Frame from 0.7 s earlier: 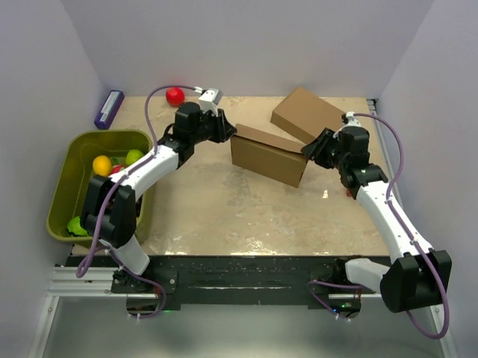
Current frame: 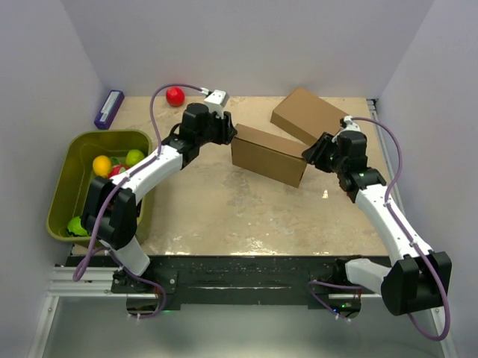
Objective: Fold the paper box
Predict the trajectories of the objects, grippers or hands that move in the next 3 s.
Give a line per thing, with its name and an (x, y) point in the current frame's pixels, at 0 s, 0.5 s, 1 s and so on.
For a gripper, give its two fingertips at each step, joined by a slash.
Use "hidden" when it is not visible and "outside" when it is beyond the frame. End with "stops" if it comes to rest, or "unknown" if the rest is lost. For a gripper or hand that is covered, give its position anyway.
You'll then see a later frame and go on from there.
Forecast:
brown cardboard box: (269, 155) (269, 156) (269, 157) (270, 162) (269, 172) stops
robot's left gripper: (226, 129)/(235, 132) (229, 134)/(234, 136) (229, 140)/(232, 141) (224, 152)/(232, 156) (206, 158)/(226, 166) (164, 135)/(187, 137) (154, 128)/(180, 133)
robot's right gripper: (306, 155)/(314, 158) (306, 157)/(312, 160) (305, 158)/(310, 160) (306, 168)/(311, 169) (302, 175)/(323, 178) (317, 150)/(340, 155) (325, 139)/(349, 144)

